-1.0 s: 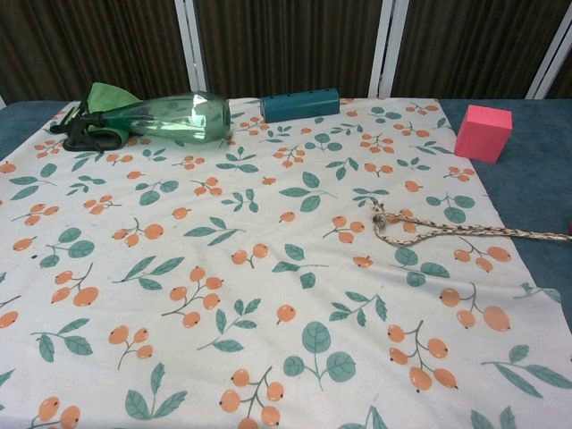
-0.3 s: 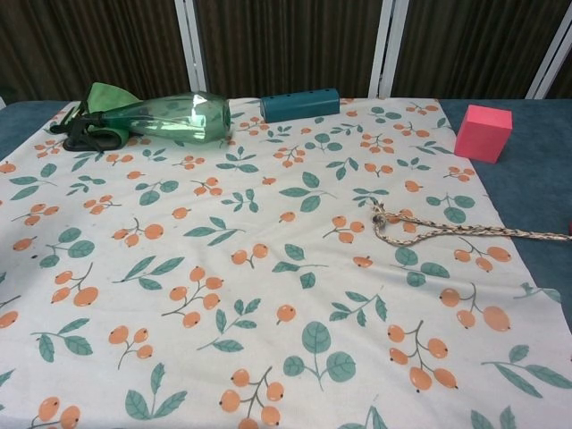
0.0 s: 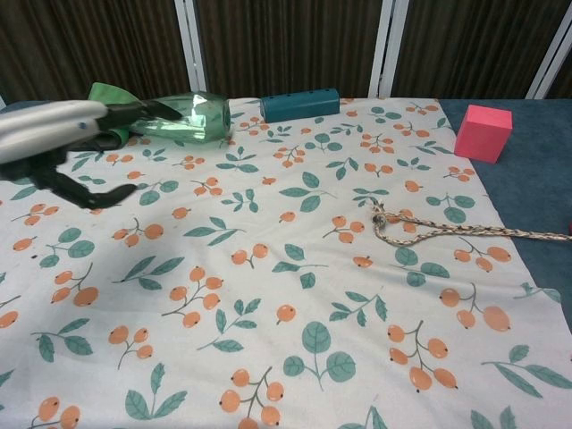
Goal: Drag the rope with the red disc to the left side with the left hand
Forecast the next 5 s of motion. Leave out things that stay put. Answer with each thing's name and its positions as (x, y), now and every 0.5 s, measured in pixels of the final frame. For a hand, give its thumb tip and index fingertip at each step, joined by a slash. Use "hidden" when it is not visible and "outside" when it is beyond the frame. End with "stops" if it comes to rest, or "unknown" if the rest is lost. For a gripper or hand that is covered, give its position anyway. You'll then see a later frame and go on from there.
red disc: (570, 240) (570, 240) (570, 240) (570, 240) (570, 240) (570, 240) (534, 239) (250, 208) (109, 211) (38, 214) (38, 214)
beige braided rope: (465, 230) (465, 230) (465, 230) (465, 230) (461, 233) (442, 244) (407, 222) (132, 154) (44, 184) (13, 198) (13, 206)
five-fingered robot hand: (135, 188)/(181, 117) (277, 241)/(330, 185) (336, 247)/(391, 201) (355, 253)/(405, 217) (340, 254)/(372, 233) (335, 243)/(340, 238) (290, 189)/(294, 184) (20, 94)/(26, 87) outside outside outside

